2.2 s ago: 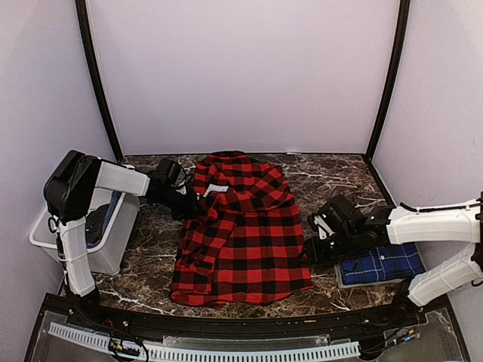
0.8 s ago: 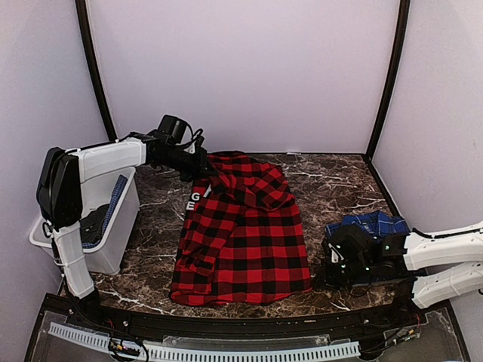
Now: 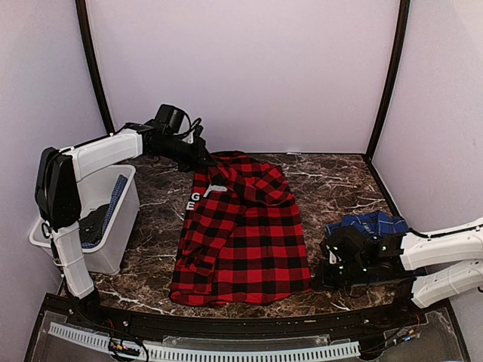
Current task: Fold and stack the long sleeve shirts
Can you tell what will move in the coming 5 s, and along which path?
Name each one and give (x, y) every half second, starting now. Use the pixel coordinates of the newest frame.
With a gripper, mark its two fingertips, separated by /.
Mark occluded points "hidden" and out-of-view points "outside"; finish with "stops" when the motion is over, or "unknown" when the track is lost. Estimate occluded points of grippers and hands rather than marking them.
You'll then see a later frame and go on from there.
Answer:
red and black plaid shirt: (241, 234) (233, 230) (225, 228) (222, 226) (221, 225) (221, 225) (221, 225) (221, 226) (222, 227) (223, 230) (224, 233)
robot's left gripper: (215, 163)/(216, 163) (198, 136)/(198, 136) (171, 124)/(171, 124) (168, 107)/(168, 106) (171, 97)/(171, 97) (172, 95)/(172, 95) (169, 98)/(169, 97) (168, 113)/(168, 113) (173, 125)/(173, 125) (189, 142)/(189, 142) (218, 188)/(218, 188)
robot's right gripper: (310, 285)/(310, 285) (285, 274)/(285, 274) (260, 277)/(260, 277) (250, 272)/(250, 272) (247, 267)/(247, 267) (245, 262)/(245, 262) (240, 277)/(240, 277) (235, 282)/(235, 282) (232, 287)/(237, 285) (232, 256)/(242, 254) (260, 207)/(272, 208)

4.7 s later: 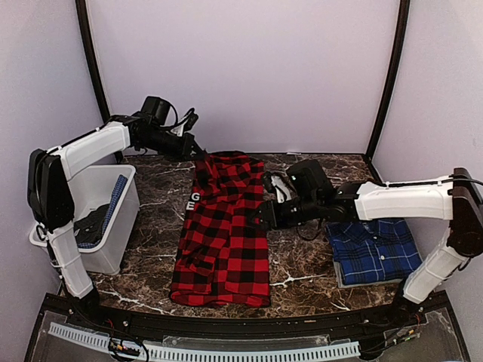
robot's left gripper: (205, 156)/(205, 156) (223, 207)/(224, 207) (219, 217)/(227, 218) (209, 218)/(216, 217) (209, 210)/(215, 209) (207, 209)/(213, 208) (205, 205)/(210, 204) (213, 190)/(217, 188) (212, 196)/(215, 195) stops
robot's right gripper: (246, 222)/(258, 222) (262, 206)/(274, 207) (260, 216)/(272, 217) (250, 240)/(261, 238) (251, 256)/(259, 255) (256, 261)/(256, 261) (255, 265)/(255, 265) (248, 254)/(256, 252) (238, 193)/(246, 194) (216, 181)/(220, 183) (227, 176)/(228, 177)

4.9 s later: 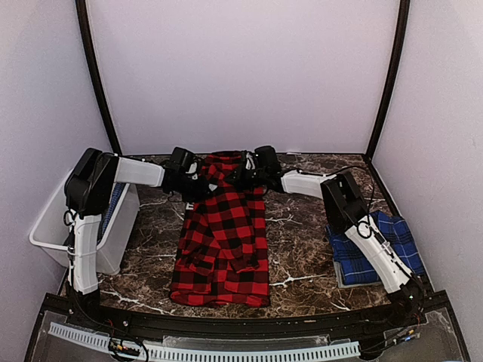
robot's left gripper: (210, 195)/(212, 195) (210, 196)/(212, 195) (208, 194)/(210, 193) (196, 192)/(198, 191) (192, 218)/(195, 217) (199, 243)/(200, 243) (205, 257)/(206, 257) (196, 250)/(198, 249) (183, 265)/(186, 265) (201, 214)/(205, 213) (213, 209)/(221, 206)
robot's right gripper: (225, 178)/(226, 179) (234, 167)/(235, 168) (236, 159)/(239, 163) (219, 172)/(222, 174) (225, 198)/(228, 199) (234, 198)/(236, 200) (236, 197)/(239, 199) (253, 197)/(260, 198) (260, 221)/(269, 222) (239, 203)/(248, 203) (247, 181)/(257, 183)

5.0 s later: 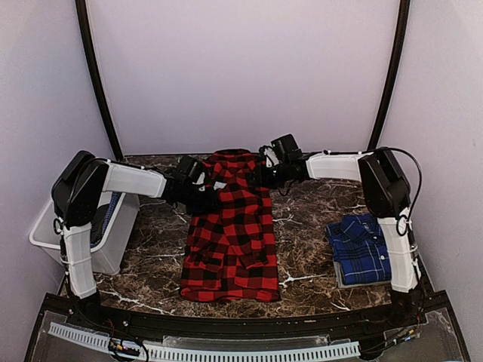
robot's left gripper: (213, 209)/(221, 206) (215, 203)/(222, 200) (220, 200)/(220, 200) (216, 204)/(216, 204) (211, 206)/(216, 203) (200, 200)/(206, 197) (183, 225)/(189, 223) (177, 233)/(184, 230) (177, 234)/(183, 231) (176, 238)/(182, 236) (177, 256)/(186, 253)
robot's right gripper: (247, 181)/(257, 183) (246, 180)/(254, 183) (242, 178)/(249, 180) (240, 180)/(247, 182) (239, 176)/(247, 178) (249, 169)/(260, 171) (262, 237)/(272, 237) (259, 256)/(268, 255) (260, 262)/(264, 262) (260, 271)/(260, 271) (263, 270)/(275, 270)

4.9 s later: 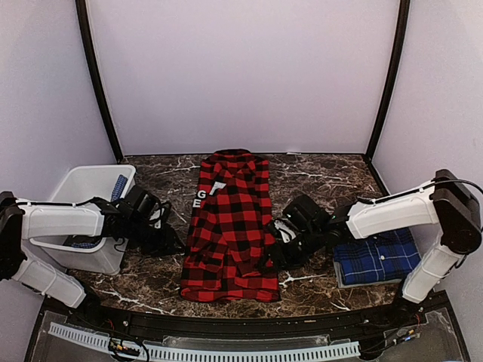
robot's left gripper: (176, 252)/(184, 250) (185, 270)/(194, 267) (180, 267)/(188, 265) (186, 259)/(195, 257) (186, 261)/(195, 260) (188, 262)/(193, 261) (194, 261)/(194, 261) (191, 267)/(191, 267) (180, 273)/(191, 272) (192, 274)/(197, 272) (196, 275)/(196, 275)
robot's right gripper: (260, 269)/(273, 269) (269, 273)/(281, 274) (268, 273)/(279, 275) (268, 273)/(279, 275) (268, 273)/(279, 275) (267, 273)/(278, 275) (267, 273)/(278, 275) (267, 273)/(278, 275) (267, 273)/(278, 275) (264, 272)/(273, 274) (264, 273)/(267, 274)

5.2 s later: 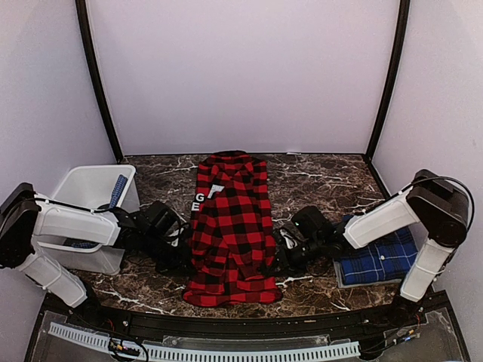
red and black plaid shirt: (232, 233) (230, 228) (231, 211) (231, 202) (231, 203) (230, 204) (230, 204) (231, 203) (231, 202) stops
robot's left gripper: (196, 273)/(196, 273) (195, 264)/(195, 264) (203, 220)/(203, 220) (201, 219)/(208, 213) (189, 206)/(202, 198) (183, 238)/(197, 232) (184, 251)/(198, 245) (200, 249)/(206, 246) (211, 218)/(211, 218) (211, 200)/(211, 200) (211, 195)/(213, 193)
robot's right gripper: (266, 274)/(266, 274) (262, 253)/(262, 253) (256, 212)/(256, 212) (258, 212)/(263, 216) (260, 207)/(271, 210) (262, 237)/(275, 236) (261, 241)/(274, 239) (256, 238)/(265, 237) (252, 216)/(252, 216) (255, 194)/(255, 194) (253, 190)/(253, 190)

